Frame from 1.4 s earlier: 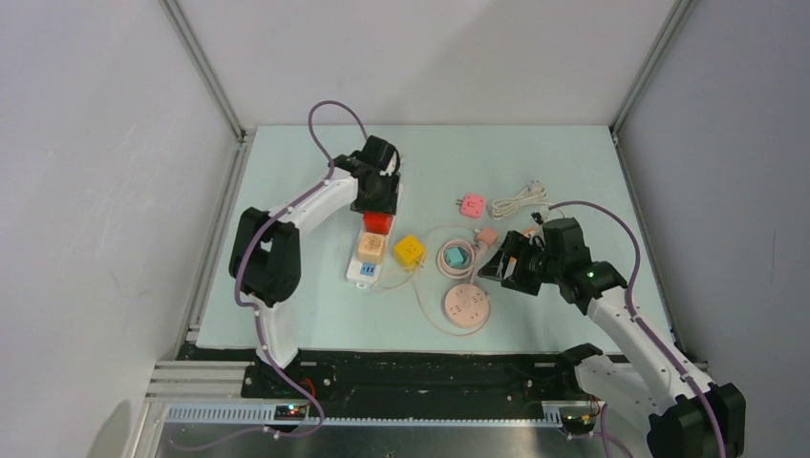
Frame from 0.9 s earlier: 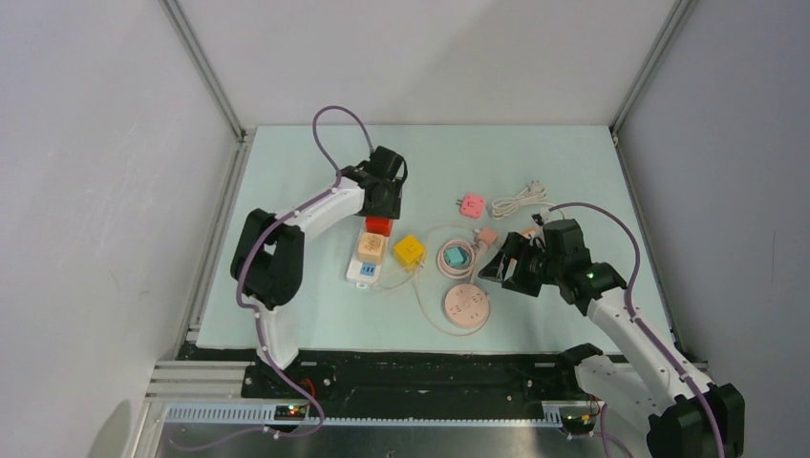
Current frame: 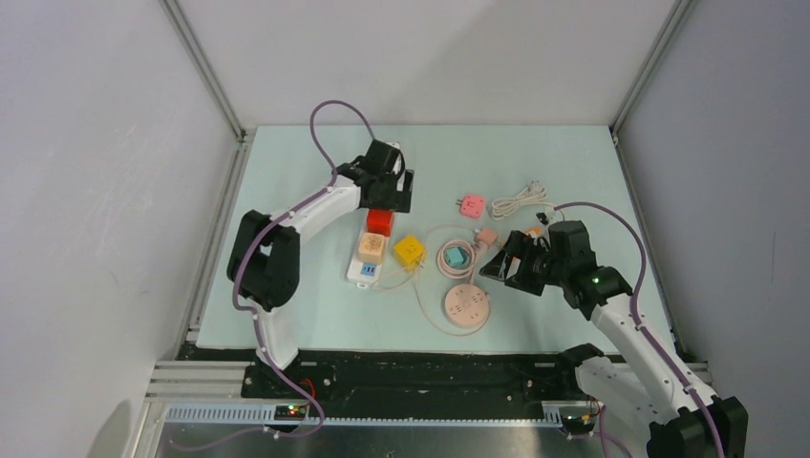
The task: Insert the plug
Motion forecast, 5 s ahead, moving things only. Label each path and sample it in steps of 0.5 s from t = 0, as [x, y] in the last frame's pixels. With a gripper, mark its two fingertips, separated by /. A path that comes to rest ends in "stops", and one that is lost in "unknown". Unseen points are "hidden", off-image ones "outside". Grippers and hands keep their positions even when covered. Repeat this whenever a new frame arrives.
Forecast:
beige cube adapter: [371, 248] [371, 248] [371, 248] [362, 258] [360, 260] stops
robot's left gripper: [372, 205]/[404, 208] [368, 209]/[400, 213] [372, 219]/[392, 222] [365, 230]/[385, 235] [363, 234]/[383, 240] [340, 233]/[373, 242] [300, 198]/[338, 193] [289, 210]/[325, 200] [298, 213]/[334, 206] [322, 220]/[354, 214] [378, 227]/[405, 231]
robot's right gripper: [482, 271]/[505, 281] [484, 271]/[506, 281] [484, 272]/[507, 281] [483, 275]/[505, 284] [480, 279]/[502, 288] [458, 255]/[484, 256] [407, 237]/[435, 224] [400, 257]/[421, 236] [405, 260]/[419, 245] [407, 249]/[422, 233] [400, 264]/[412, 241]

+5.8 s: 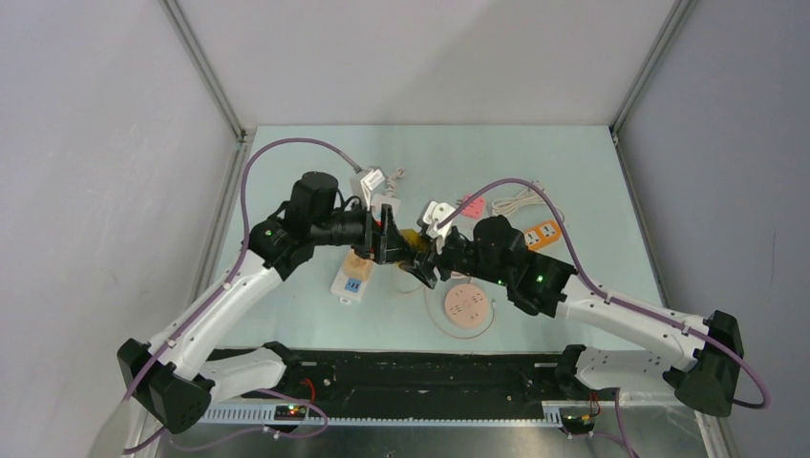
yellow cube adapter: [409, 245] [409, 245] [396, 221] [375, 184] [382, 203] [382, 204] [381, 204] [382, 195] [378, 202] stops
robot's left gripper: [399, 246]/[417, 255] [401, 248]/[415, 255] [382, 218]/[401, 226] [362, 178]/[383, 184] [373, 198]/[392, 204] [374, 198]/[393, 205] [372, 200]/[391, 206] [372, 191]/[392, 193] [370, 200]/[390, 200] stops
robot's right gripper: [401, 262]/[413, 237] [398, 265]/[417, 229] [432, 268]/[456, 236] [482, 263]/[513, 253] [484, 269]/[514, 265] [484, 271]/[515, 268] [484, 272]/[514, 270] stops

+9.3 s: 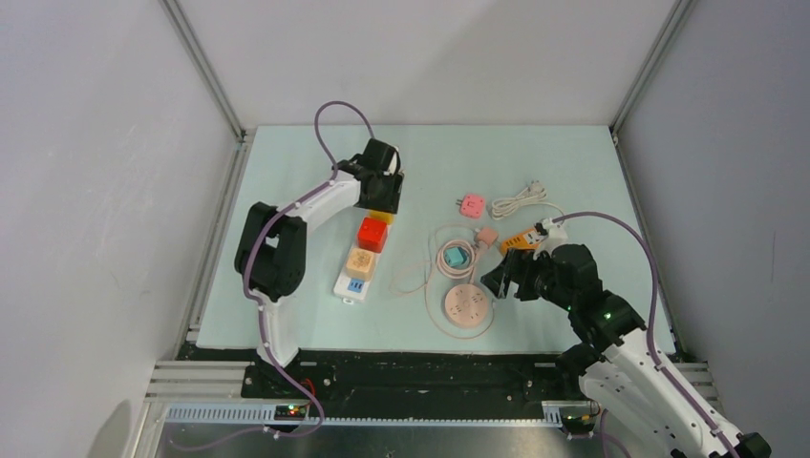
round pink socket: [466, 305] [466, 305] [466, 305] [466, 305] [466, 305] [466, 305] [466, 305] [465, 305] [458, 305] [445, 301] [433, 299]
robot's left gripper: [374, 209]/[393, 212] [364, 215]/[395, 219] [340, 187]/[376, 189] [331, 251]/[362, 255] [373, 297]/[375, 328] [383, 293]/[376, 329] [380, 311]/[360, 353] [384, 294]/[375, 328] [372, 258]/[380, 276] [348, 232]/[369, 247] [338, 227]/[364, 239]
robot's right gripper: [483, 278]/[510, 276] [477, 276]/[502, 273] [480, 277]/[503, 278] [472, 297]/[504, 298] [471, 300]/[501, 303] [471, 293]/[496, 296] [457, 298]/[485, 298] [467, 302]/[494, 302] [458, 311]/[477, 311] [432, 287]/[458, 287] [465, 240]/[480, 242]

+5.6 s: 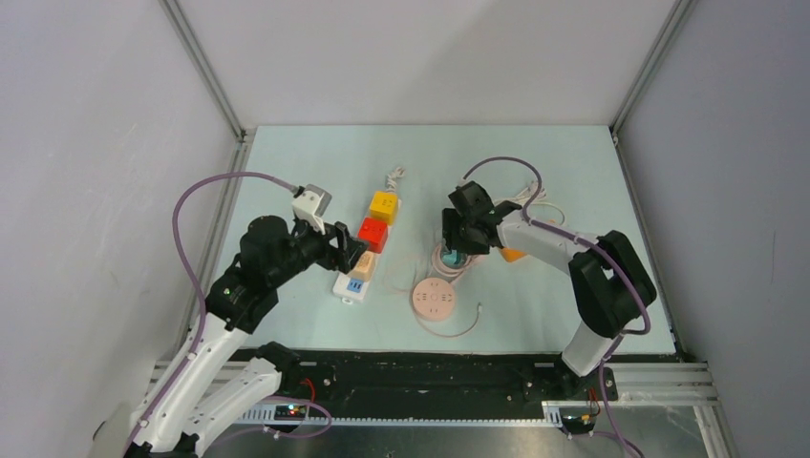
teal plug: [451, 256] [449, 257] [447, 239] [446, 244] [434, 270] [430, 276] hidden hidden hidden [472, 335] [473, 336]
robot's left gripper: [343, 229]/[368, 241] [344, 230]/[370, 242] [354, 236]/[378, 247] [386, 237]/[406, 238] [422, 250]/[441, 248] [423, 264]/[441, 263] [423, 274]/[439, 273] [427, 281]/[439, 281] [429, 282]/[433, 282] [433, 274]/[433, 274] [414, 258]/[418, 258]
robot's right gripper: [444, 251]/[467, 252] [443, 254]/[460, 254] [441, 233]/[457, 233] [442, 249]/[458, 247] [432, 274]/[448, 271] [428, 279]/[445, 276] [429, 285]/[446, 280] [428, 291]/[443, 282] [427, 290]/[442, 279] [414, 284]/[442, 265] [456, 307]/[484, 303]

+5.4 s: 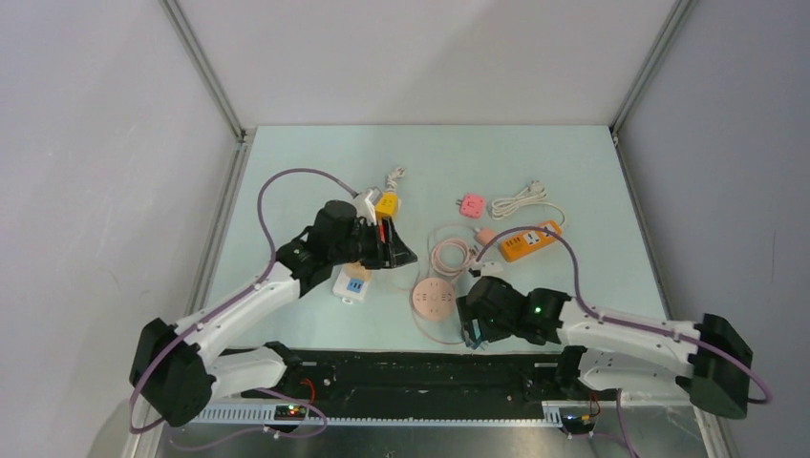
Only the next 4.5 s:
teal plug: [473, 337] [466, 339] [453, 329] [440, 318] [433, 312] hidden hidden [423, 291] stops
robot's left gripper: [401, 258]/[416, 257] [392, 257]/[410, 258] [397, 263]/[413, 265] [417, 278]/[432, 285] [434, 302]/[448, 310] [438, 309]/[444, 312] [431, 300]/[436, 303] [419, 285]/[426, 287] stops
robot's right gripper: [464, 335]/[494, 327] [460, 346]/[480, 335] [452, 341]/[465, 332] [435, 321]/[445, 307] [429, 317]/[438, 302] [432, 317]/[441, 302] [433, 322]/[457, 291] [464, 311]/[491, 305] [490, 304]/[518, 310] [495, 304]/[524, 311]

